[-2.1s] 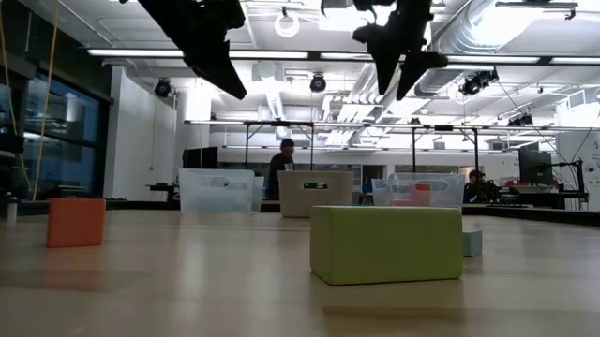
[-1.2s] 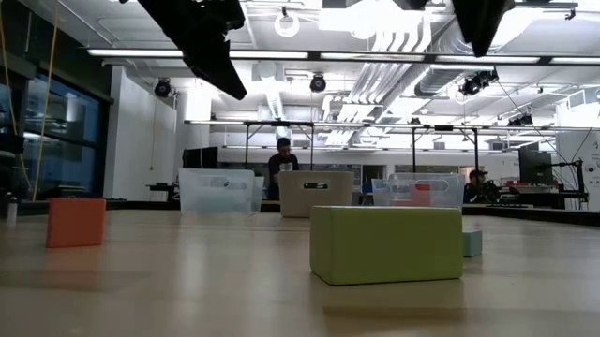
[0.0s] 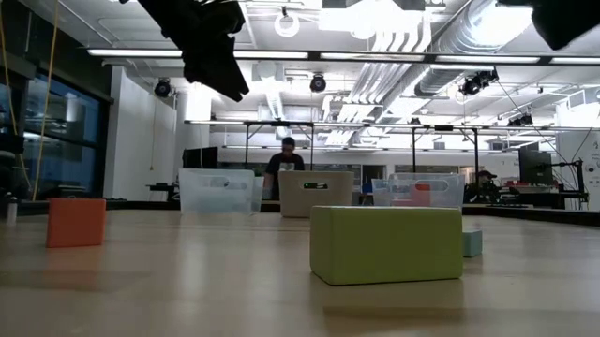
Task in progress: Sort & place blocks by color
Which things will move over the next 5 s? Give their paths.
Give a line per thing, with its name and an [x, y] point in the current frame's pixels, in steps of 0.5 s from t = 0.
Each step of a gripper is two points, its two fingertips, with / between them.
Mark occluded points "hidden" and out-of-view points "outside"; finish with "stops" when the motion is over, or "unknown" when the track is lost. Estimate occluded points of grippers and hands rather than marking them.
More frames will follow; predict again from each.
teal rectangular block: hidden hidden hidden hidden hidden hidden [485, 98] [399, 61] [344, 66] [303, 85] [289, 83]
robot's left gripper: [241, 100]/[247, 95] [241, 100]/[248, 93] [242, 100]/[249, 93] [242, 100]/[249, 93] [242, 100]/[249, 93] [242, 100]/[249, 92] [258, 85]/[270, 67] [279, 56]/[290, 34] [275, 62]/[285, 44] [268, 77]/[278, 58] [264, 78]/[274, 55]
robot's right gripper: outside outside outside outside outside outside [537, 121]/[546, 135] [380, 61]/[389, 69] [338, 70]/[347, 75] [304, 96]/[311, 96] [295, 99]/[300, 99]

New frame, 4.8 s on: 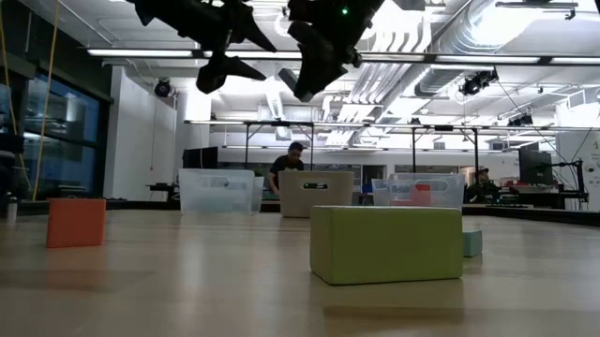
teal rectangular block: [295, 85] [283, 81] [286, 85] [285, 86] [285, 88] [286, 90] [273, 106] [231, 140] [218, 175] [214, 194] [213, 203]
robot's left gripper: [266, 77]/[275, 55] [265, 86]/[276, 62] [276, 94]/[287, 75] [278, 92]/[286, 77] [282, 86]/[283, 83] [283, 85]/[283, 84] [271, 101]/[272, 100] [229, 135]/[230, 134] [217, 165]/[218, 165] [218, 169]/[222, 168] [216, 155]/[223, 153]
robot's right gripper: [298, 96]/[304, 96] [287, 94]/[291, 94] [291, 98]/[295, 98] [289, 97]/[293, 98] [290, 98]/[294, 99] [287, 95]/[296, 98] [290, 79]/[304, 85] [294, 58]/[310, 68] [294, 58]/[310, 69] [294, 58]/[310, 69] [302, 59]/[316, 77]

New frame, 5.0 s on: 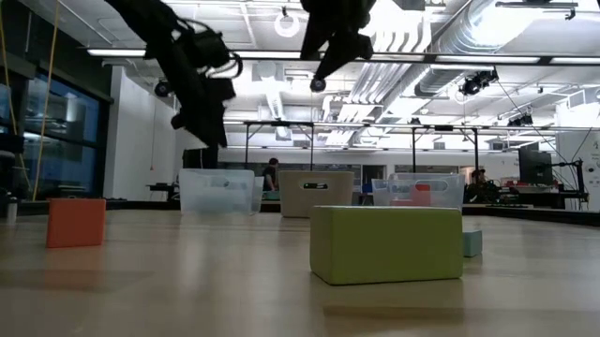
lime green block: [385, 244] [385, 244] [385, 244] [385, 244] [385, 244] [385, 244] [382, 234] [305, 164] [305, 147] [306, 129] [307, 112]
robot's left gripper: [217, 151]/[224, 148] [213, 109]/[221, 101] [217, 93]/[228, 80] [195, 93]/[207, 80] [190, 94]/[200, 82] [190, 94]/[199, 82] [190, 94]/[200, 82] [189, 94]/[200, 82] [179, 101]/[190, 92] [181, 102]/[191, 94] [186, 100]/[192, 94]
robot's right gripper: [304, 59]/[317, 78] [341, 53]/[335, 86] [351, 40]/[327, 75] [361, 77]/[319, 115] [376, 157]/[334, 182] [411, 242]/[365, 239] [392, 231]/[372, 233] [316, 163]/[306, 167] [329, 143]/[321, 144] [309, 111]/[310, 112] [301, 111]/[308, 112]

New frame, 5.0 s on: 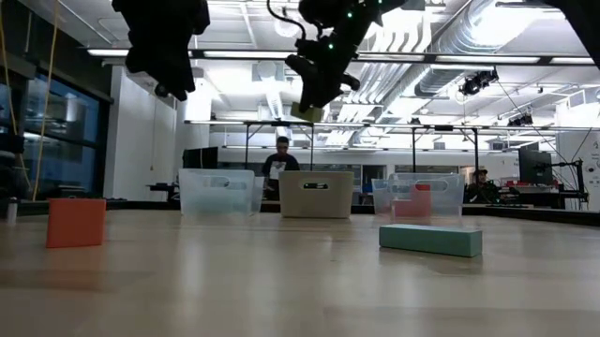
lime green block: [307, 112] [309, 146] [310, 173] hidden hidden hidden hidden hidden hidden hidden hidden
robot's left gripper: [186, 100]/[192, 94] [190, 98]/[195, 93] [190, 98]/[194, 93] [190, 98]/[194, 93] [189, 98]/[193, 93] [183, 97]/[188, 87] [162, 91]/[172, 73] [138, 89]/[151, 70] [110, 124]/[126, 105] [99, 165]/[118, 151] [89, 193]/[108, 183]
robot's right gripper: [301, 111]/[308, 112] [300, 140]/[308, 142] [302, 174]/[310, 176] [305, 176]/[318, 180] [303, 145]/[315, 152] [311, 85]/[323, 93] [322, 59]/[333, 68] [323, 61]/[334, 70] stops

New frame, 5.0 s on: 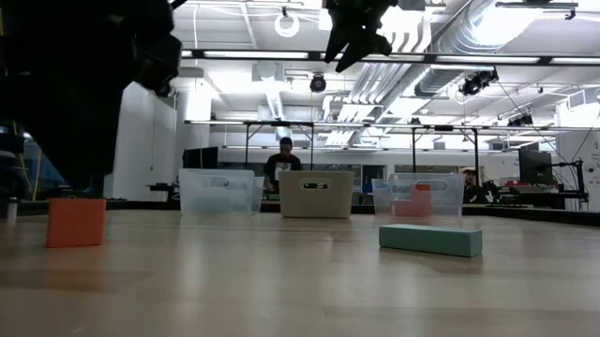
robot's left gripper: [89, 193]/[108, 183] [87, 204]/[106, 197] [84, 204]/[103, 198] [74, 221]/[91, 219] [78, 225]/[88, 224] [104, 188]/[109, 184] [253, 51]/[258, 37] outside outside outside outside
robot's right gripper: [327, 64]/[336, 72] [327, 63]/[337, 72] [326, 63]/[336, 71] [326, 63]/[336, 71] [326, 63]/[336, 71] [325, 61]/[335, 70] [333, 30]/[341, 44] outside outside outside outside

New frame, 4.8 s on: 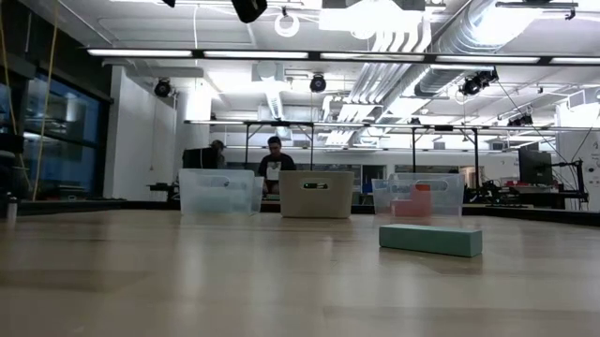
red-orange block: hidden hidden hidden hidden hidden hidden hidden hidden hidden [403, 91] [417, 128]
robot's left gripper: outside outside outside outside outside outside outside outside outside outside [289, 2]/outside
robot's right gripper: outside outside outside outside outside outside outside outside [372, 58]/[380, 62] [409, 88]/[417, 87] [410, 126]/[416, 124]

